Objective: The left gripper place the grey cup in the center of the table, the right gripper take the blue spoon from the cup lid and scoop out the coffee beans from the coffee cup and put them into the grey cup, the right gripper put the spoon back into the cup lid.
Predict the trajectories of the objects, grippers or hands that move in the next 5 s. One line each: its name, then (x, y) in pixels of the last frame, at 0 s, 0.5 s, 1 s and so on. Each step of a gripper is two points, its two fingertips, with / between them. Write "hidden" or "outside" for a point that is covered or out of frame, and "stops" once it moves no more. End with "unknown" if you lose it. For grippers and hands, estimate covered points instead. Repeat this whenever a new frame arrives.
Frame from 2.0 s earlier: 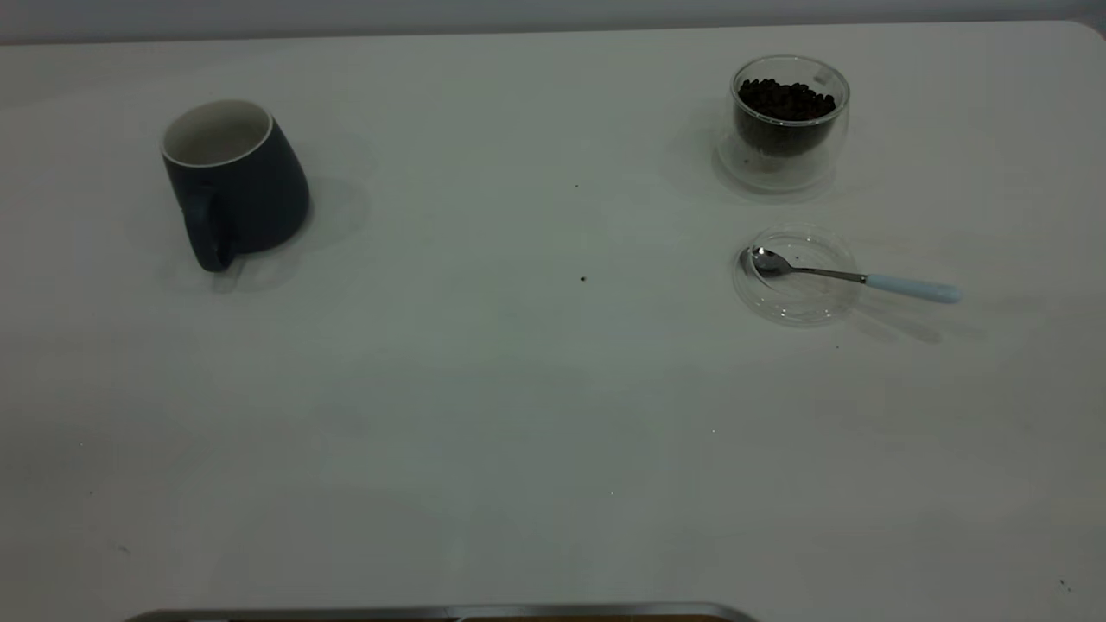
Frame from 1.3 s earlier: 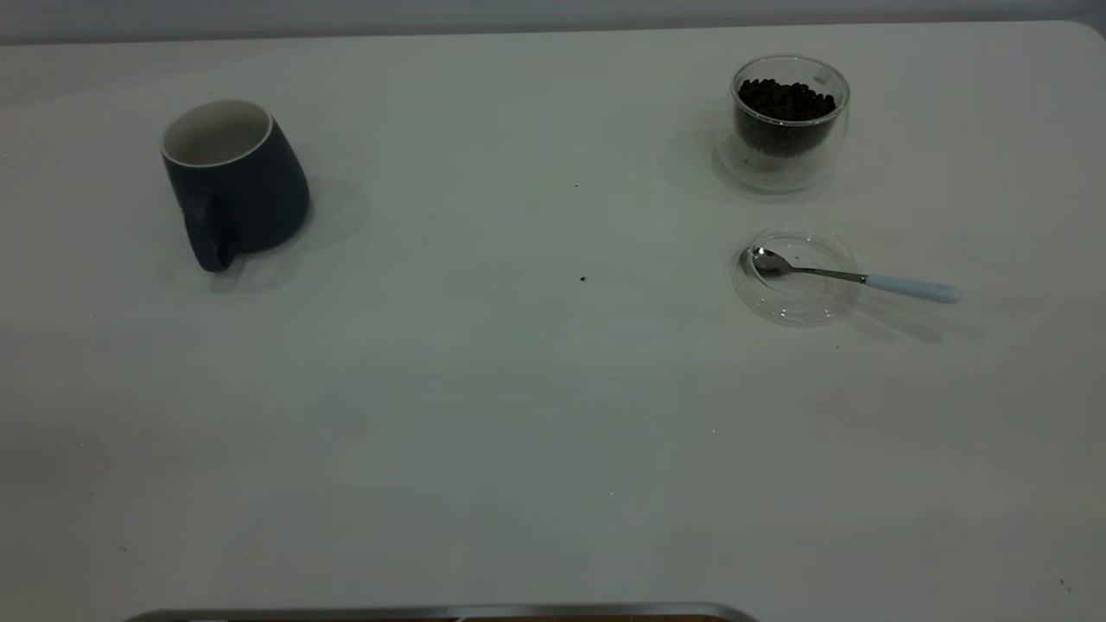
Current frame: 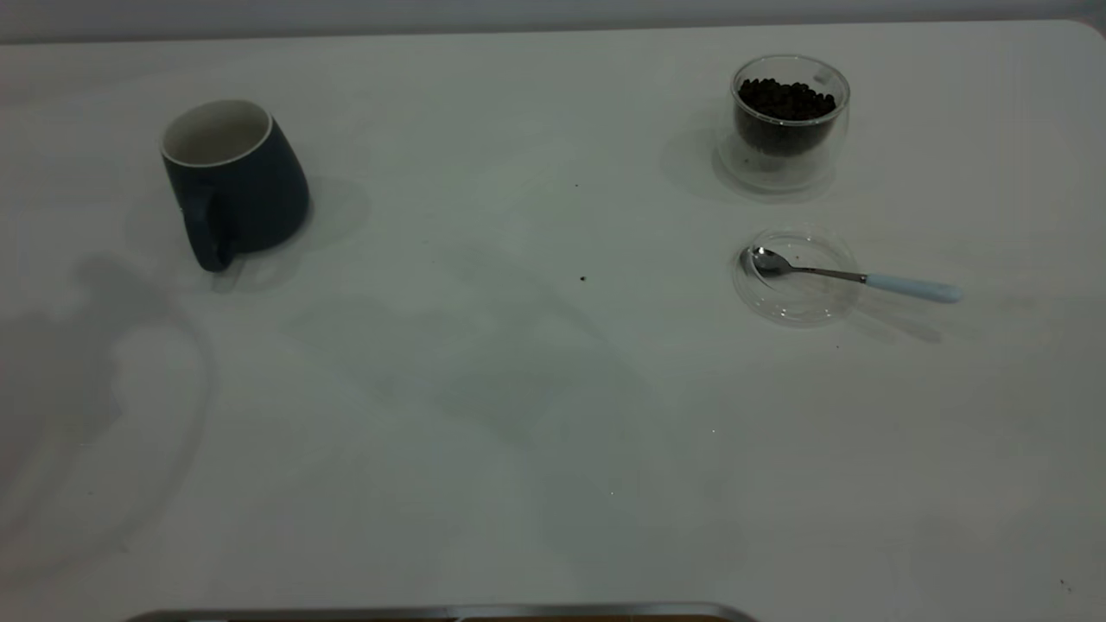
dark grey mug: (237, 183) (237, 183) (237, 183) (336, 176) (464, 190) (494, 194) stops
left gripper: outside outside (60, 211)/(121, 200) (208, 216)/(267, 191) (337, 175)/(392, 147) outside outside outside outside outside outside

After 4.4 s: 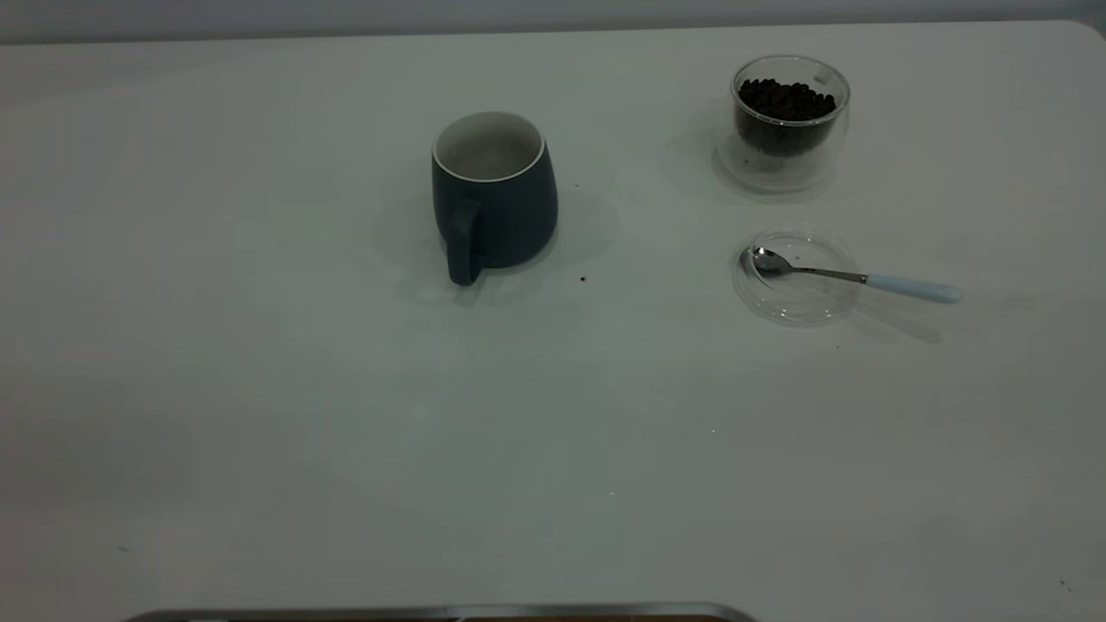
right gripper: outside outside outside outside outside outside outside (901, 65)/(986, 149) (960, 132)/(1024, 221) (959, 200)/(1004, 287) (912, 240)/(948, 318)

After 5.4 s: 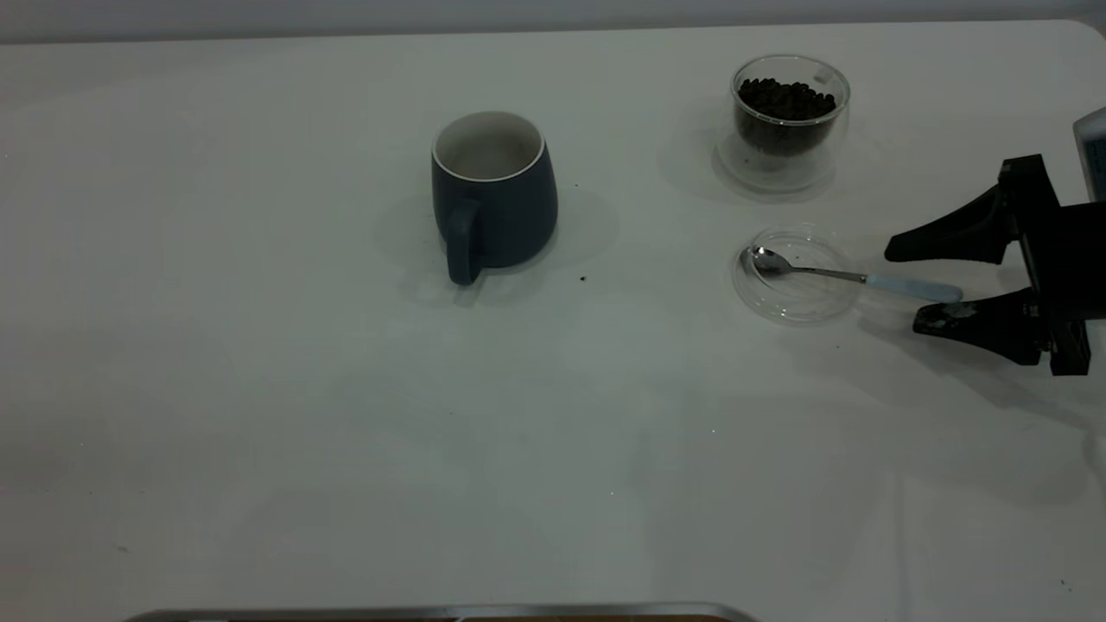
blue-handled spoon: (850, 276) (848, 266) (846, 257) (844, 248) (871, 163) (899, 76) (895, 61) (878, 73) (862, 85) (822, 82) (778, 77)
right gripper: (887, 254)/(914, 325) (888, 250)/(907, 298) (895, 246)/(910, 282) (901, 242)/(912, 267) (940, 157)/(949, 178) (956, 64)/(968, 85) (940, 49)/(953, 70) (922, 64)/(933, 86) (903, 79)/(912, 101) (869, 77)/(878, 98) (832, 72)/(841, 92)

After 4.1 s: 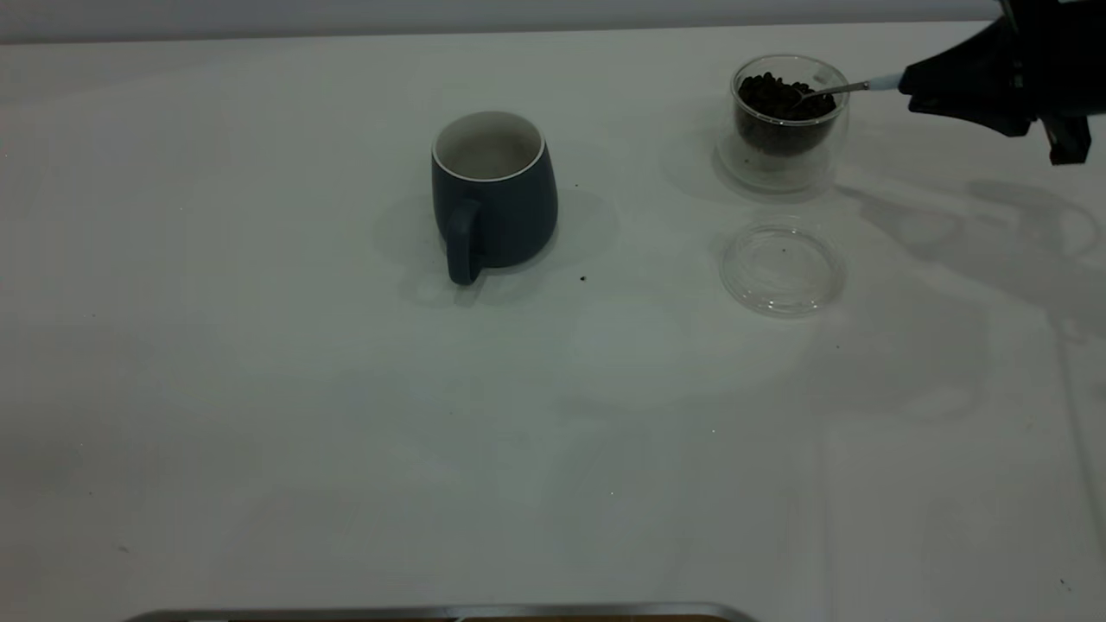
blue-handled spoon: (859, 86) (815, 81) (771, 76) (728, 71) (669, 87) (610, 104) (635, 52) (796, 113) (856, 210) (834, 228) (829, 233)
clear cup lid: (783, 270) (783, 270) (783, 270) (783, 270) (783, 270) (783, 270) (783, 270) (783, 270) (783, 270) (768, 263) (757, 257)
coffee bean: hidden hidden hidden (634, 73) (663, 143) (693, 217) (703, 244) (703, 244) (703, 244) (695, 241) (687, 238)
right gripper: (900, 81)/(909, 104) (863, 76)/(872, 97) (826, 71)/(835, 91) (790, 66)/(798, 85) (726, 79)/(733, 99) (661, 93)/(667, 114) (700, 38)/(710, 55) (863, 96)/(875, 117) (910, 195)/(921, 220) (885, 216)/(897, 242) (876, 209)/(901, 252)

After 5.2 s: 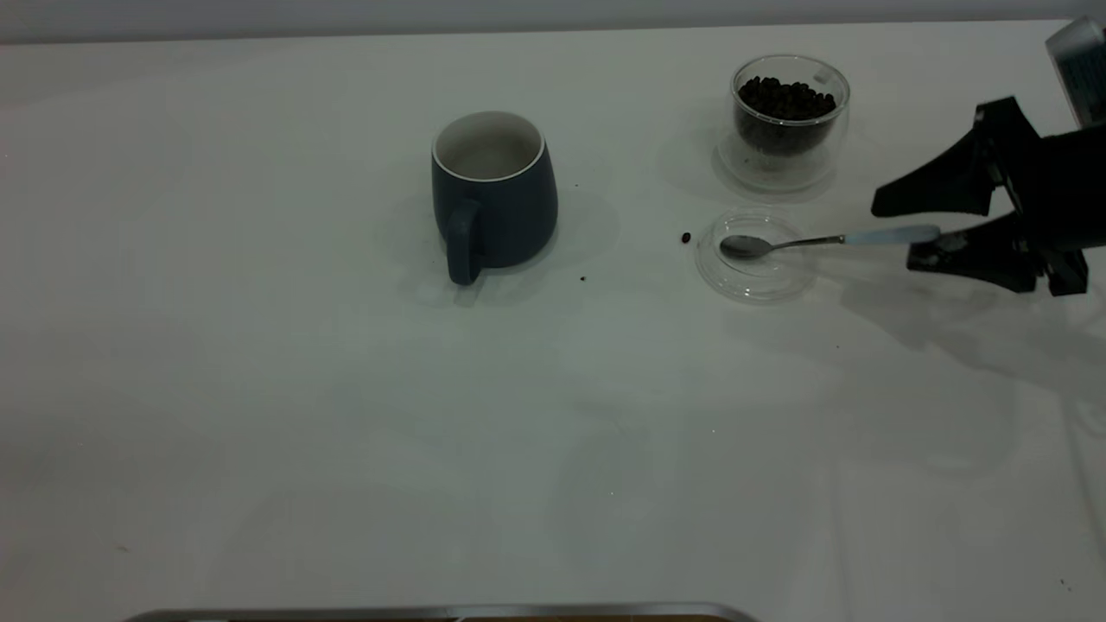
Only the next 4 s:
blue-handled spoon: (829, 240) (821, 244) (813, 248) stops

